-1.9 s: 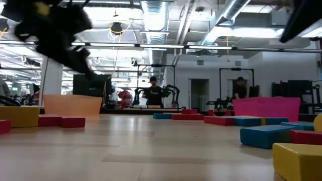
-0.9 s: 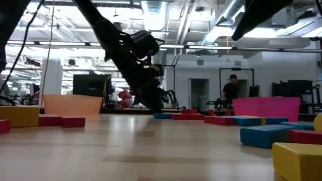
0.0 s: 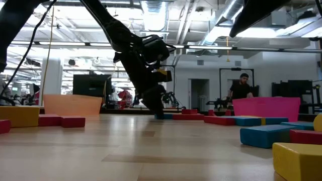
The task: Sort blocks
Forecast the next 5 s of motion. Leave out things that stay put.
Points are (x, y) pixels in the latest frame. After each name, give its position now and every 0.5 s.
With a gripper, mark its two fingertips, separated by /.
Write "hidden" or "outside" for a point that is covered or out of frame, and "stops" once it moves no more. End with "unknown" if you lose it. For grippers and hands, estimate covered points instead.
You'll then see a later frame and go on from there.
flat blue block: (164, 116) (150, 111) (132, 55) (119, 59) (119, 65) (119, 64) (118, 63) (108, 34) (102, 5) hidden hidden
robot's left gripper: (151, 126)/(153, 128) (146, 110)/(147, 111) (125, 58)/(124, 57) (113, 62)/(109, 61) (113, 68)/(109, 67) (113, 67)/(109, 66) (116, 64)/(110, 62) outside outside outside outside
robot's right gripper: (231, 33)/(229, 35) (205, 22)/(208, 25) (169, 15)/(174, 19) (138, 47)/(143, 50) (126, 66)/(131, 69) (126, 67)/(130, 69) (127, 67)/(129, 68) (113, 40)/(116, 42) outside/(110, 3) outside outside

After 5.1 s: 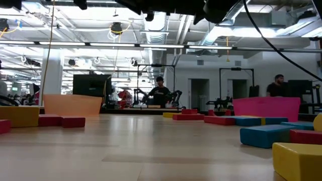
flat blue block: hidden hidden hidden hidden (110, 10) (96, 42) (92, 69) (93, 86) hidden hidden hidden
robot's left gripper: outside outside outside outside outside (94, 35)/(97, 35) (91, 65)/(95, 66) (91, 83)/(95, 84) (90, 93)/(94, 93) (94, 100)/(98, 100) (95, 100)/(100, 100)
robot's right gripper: outside outside outside outside (112, 9)/(117, 16) (115, 38)/(123, 45) (110, 31)/(117, 38) (109, 31)/(116, 38) (108, 30)/(116, 37) stops

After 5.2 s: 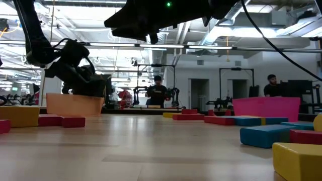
orange plastic bin: (75, 105) (77, 105) (80, 105) (83, 105) stops
robot's left gripper: (95, 100)/(100, 100) (96, 99)/(103, 100) (99, 99)/(108, 100) (107, 90)/(115, 90) (107, 64)/(113, 62) (107, 63)/(110, 61) (109, 60)/(109, 56) (97, 65)/(85, 61) (83, 65)/(66, 57) (62, 71)/(37, 57) (66, 86)/(43, 77)
robot's right gripper: (107, 23)/(115, 32) (104, 13)/(112, 23) outside/(107, 11) outside/(108, 11) (104, 4)/(114, 19) (107, 8)/(118, 23) (117, 30)/(128, 40) (165, 56)/(169, 60) (214, 54)/(210, 57) (277, 67)/(262, 67) (282, 98)/(267, 96)

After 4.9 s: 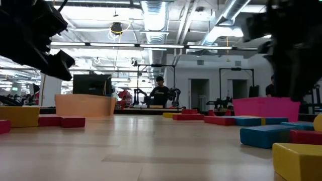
yellow cylinder block: (320, 124) (320, 124) (320, 124) (320, 124) (321, 124) (321, 122) (305, 100) (257, 42) (235, 23) (244, 55) (255, 82)
long blue block: (269, 136) (267, 134) (262, 134) (259, 135) stops
robot's left gripper: (70, 80)/(48, 70) (66, 90)/(42, 82) (68, 81)/(41, 71) (67, 82)/(39, 71) (67, 81)/(39, 71) (67, 81)/(39, 71) (68, 81)/(40, 71) (82, 69)/(58, 62) (125, 29)/(117, 20) (164, 44)/(161, 37) (172, 47)/(170, 40)
robot's right gripper: (295, 101)/(280, 96) (286, 110)/(261, 107) (290, 129)/(260, 120) (317, 107)/(287, 104) outside outside outside/(311, 113) (240, 37)/(241, 38) (224, 20)/(228, 21) (236, 54)/(241, 54) (247, 79)/(253, 79)

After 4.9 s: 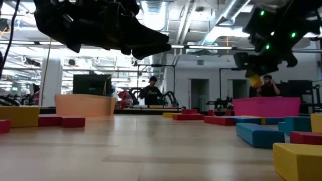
yellow cylinder block: (254, 79) (257, 94) hidden hidden hidden hidden hidden hidden hidden hidden hidden
pink plastic bin: (267, 109) (267, 109) (267, 109) (268, 108) (266, 108) (262, 109) stops
robot's left gripper: (172, 46)/(170, 39) (172, 47)/(170, 40) (172, 47)/(169, 40) (171, 53)/(168, 46) (170, 54)/(167, 47) (168, 62)/(164, 57) (162, 77)/(156, 74) (160, 74)/(152, 71) (154, 55)/(145, 46) (143, 71)/(136, 60) (142, 74)/(134, 63)
robot's right gripper: (245, 75)/(252, 75) (249, 89)/(255, 89) (250, 97)/(256, 97) (246, 103)/(256, 103) (243, 103)/(253, 103) (238, 102)/(250, 102) (233, 90)/(245, 89) (223, 59)/(233, 62) (204, 27)/(211, 34) (172, 21)/(183, 29) outside/(178, 7)

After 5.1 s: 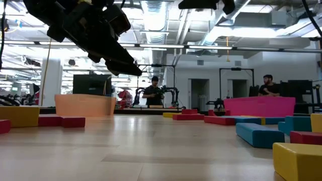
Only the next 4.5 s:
robot's left gripper: (142, 74)/(134, 63) (142, 74)/(134, 63) (142, 74)/(134, 63) (142, 74)/(134, 63) (142, 74)/(134, 63) (142, 74)/(134, 63) (142, 74)/(134, 63) (143, 72)/(135, 61) (146, 65)/(140, 50) (139, 68)/(126, 55)
robot's right gripper: outside/(180, 6) outside/(183, 6) outside/(184, 6) outside/(183, 6) outside/(183, 7) outside/(184, 5) outside outside outside/(227, 1) (236, 7)/(235, 12)

